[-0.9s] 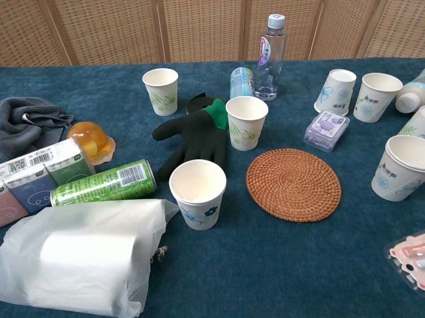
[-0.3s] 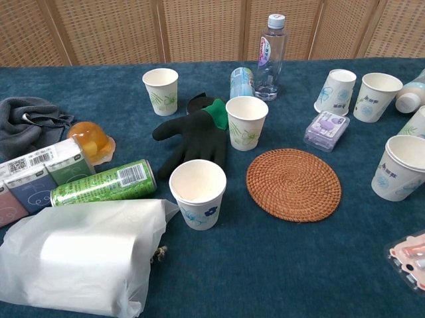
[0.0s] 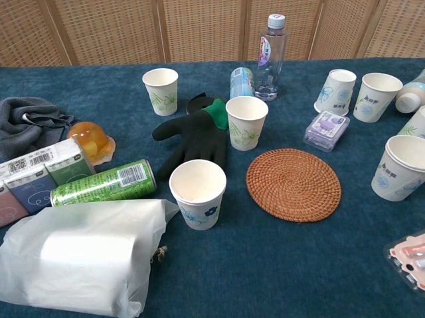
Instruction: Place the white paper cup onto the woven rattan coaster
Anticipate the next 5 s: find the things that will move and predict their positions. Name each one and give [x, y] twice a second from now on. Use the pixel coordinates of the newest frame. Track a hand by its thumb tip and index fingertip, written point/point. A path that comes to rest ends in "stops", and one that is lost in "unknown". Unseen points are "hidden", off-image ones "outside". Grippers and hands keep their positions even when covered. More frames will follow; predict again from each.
white paper cup with green leaf print: [246, 123] [246, 123] [246, 123] [246, 123] [246, 123] [249, 121] [263, 112] [290, 123] [302, 144] [300, 156] [303, 159]
five-fingered robot hand: outside [110, 115]/[153, 44] [171, 123]/[210, 64] [206, 132]/[243, 77] [230, 138]/[264, 84] [244, 135]/[275, 88] [260, 125]/[288, 76] [286, 137]/[320, 84] [297, 158]/[337, 106] [296, 171]/[336, 120] [294, 175]/[337, 121]

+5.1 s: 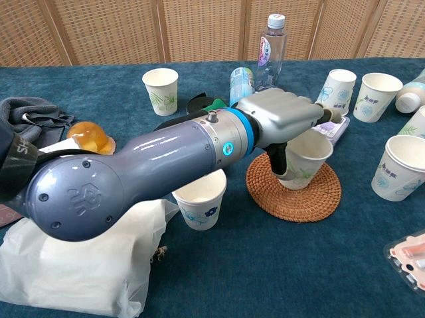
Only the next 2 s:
five-fingered robot hand: [294, 176]/[338, 121] [264, 143]/[312, 82] [147, 83]/[187, 14] [33, 82]/[64, 3] outside

